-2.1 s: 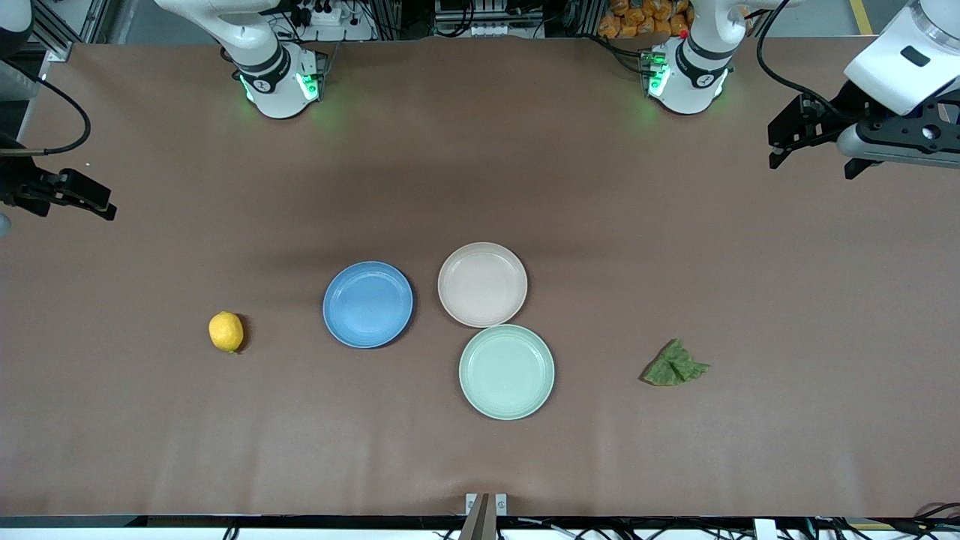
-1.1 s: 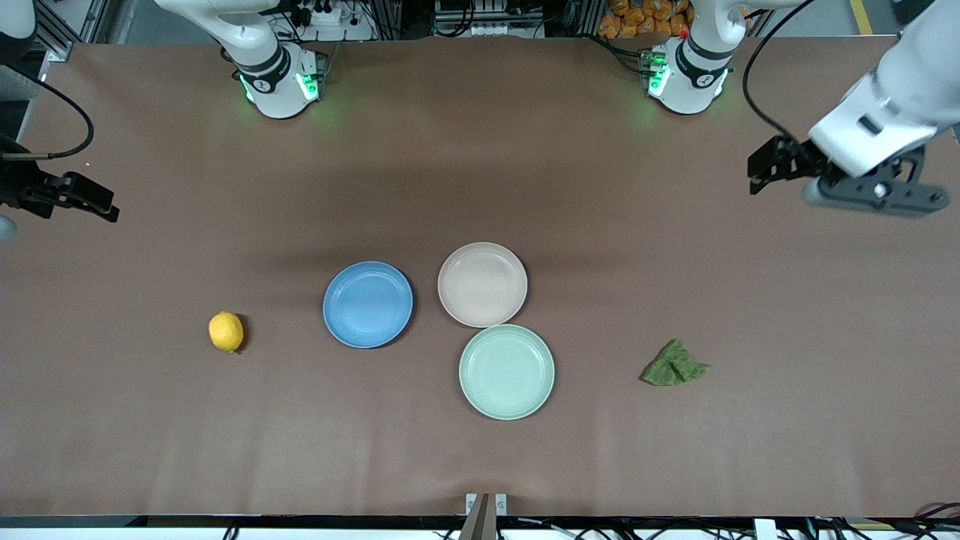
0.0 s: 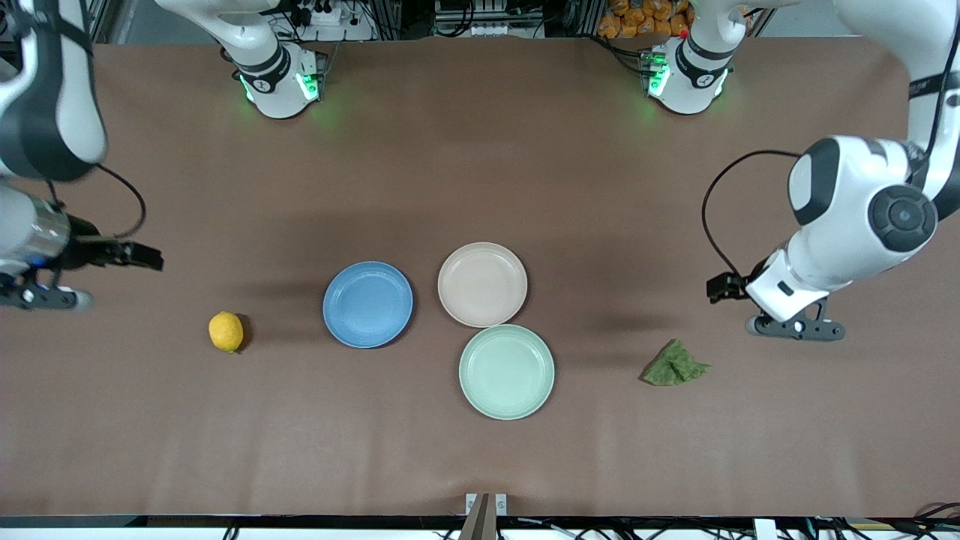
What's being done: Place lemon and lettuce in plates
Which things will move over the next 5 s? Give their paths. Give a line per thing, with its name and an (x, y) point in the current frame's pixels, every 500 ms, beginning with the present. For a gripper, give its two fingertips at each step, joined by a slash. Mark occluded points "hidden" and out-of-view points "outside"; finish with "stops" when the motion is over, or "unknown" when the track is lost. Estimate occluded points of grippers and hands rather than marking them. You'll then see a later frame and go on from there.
yellow lemon: (226, 332) (226, 332) (226, 332) (226, 332) (227, 332) (227, 332) (228, 332) (242, 329) (268, 330) (309, 327) (327, 325)
green lettuce leaf: (674, 365) (674, 365) (674, 365) (674, 365) (677, 365) (678, 365) (679, 365) (689, 366) (686, 353) (621, 333) (566, 311)
robot's left gripper: (714, 300)/(763, 304) (700, 333)/(745, 331) (678, 357)/(717, 343) (666, 369)/(703, 353) (660, 377)/(696, 362) (652, 375)/(688, 362) (655, 374)/(685, 365) (675, 376)/(677, 375) (670, 360)/(672, 360) (600, 333)/(602, 333) (519, 285)/(520, 284)
robot's right gripper: (107, 261)/(159, 264) (157, 297)/(201, 301) (184, 317)/(224, 322) (198, 327)/(236, 331) (210, 334)/(248, 337) (219, 335)/(248, 337) (223, 336)/(248, 337) (237, 332)/(262, 333) (264, 335)/(289, 335) (305, 329)/(330, 331) (324, 326)/(349, 328)

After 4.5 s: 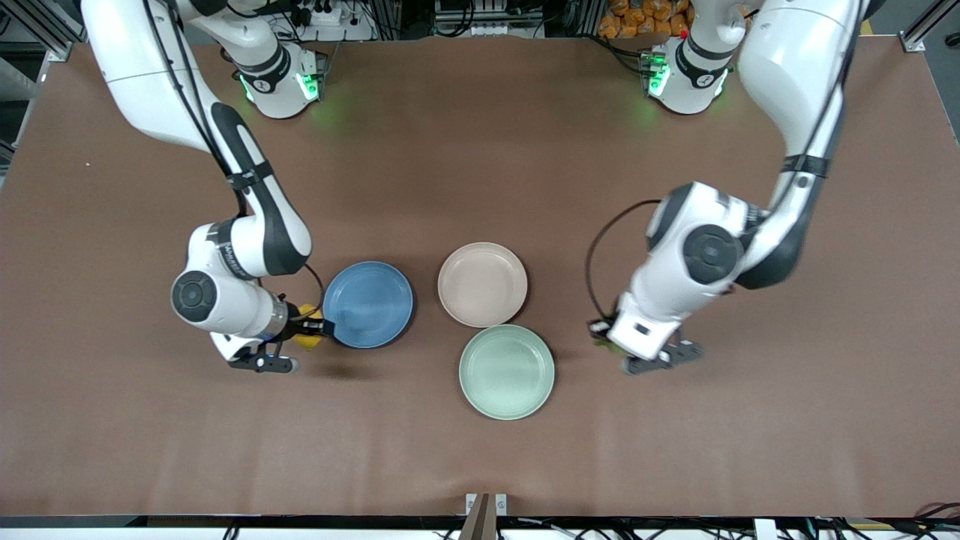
yellow lemon: (307, 327) (326, 325) (344, 324) (357, 322) stops
green lettuce leaf: (626, 334) (570, 313) (515, 291) (475, 276) stops
robot's left gripper: (607, 337)/(609, 336) (522, 287)/(524, 287) (493, 265)/(495, 265) (482, 274)/(510, 266) (509, 304)/(552, 291) (574, 333)/(619, 318) (634, 317)/(682, 306) (679, 275)/(728, 273) (723, 251)/(781, 256) (760, 214)/(824, 221) (768, 185)/(833, 193)
robot's right gripper: (302, 330)/(327, 331) (322, 326)/(346, 328) (345, 324)/(370, 325) (351, 325)/(375, 326) (346, 324)/(380, 326) (339, 326)/(376, 328) (312, 327)/(352, 329) (269, 328)/(313, 327) (203, 334)/(251, 332) (149, 317)/(201, 314) (75, 276)/(131, 272)

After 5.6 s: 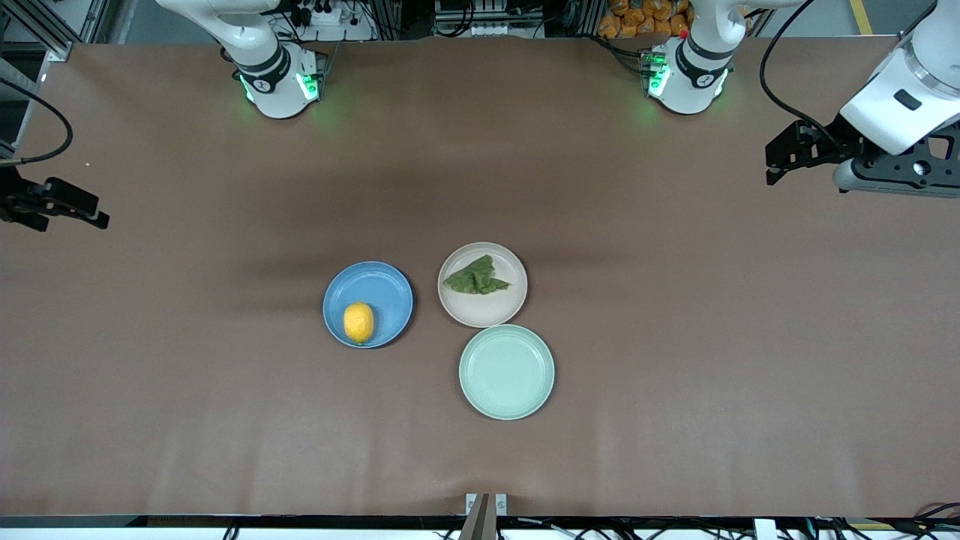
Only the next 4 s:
robot's right gripper: (51, 226)/(106, 223) (46, 218)/(105, 215) (39, 219)/(104, 215) (43, 208)/(107, 204) stops

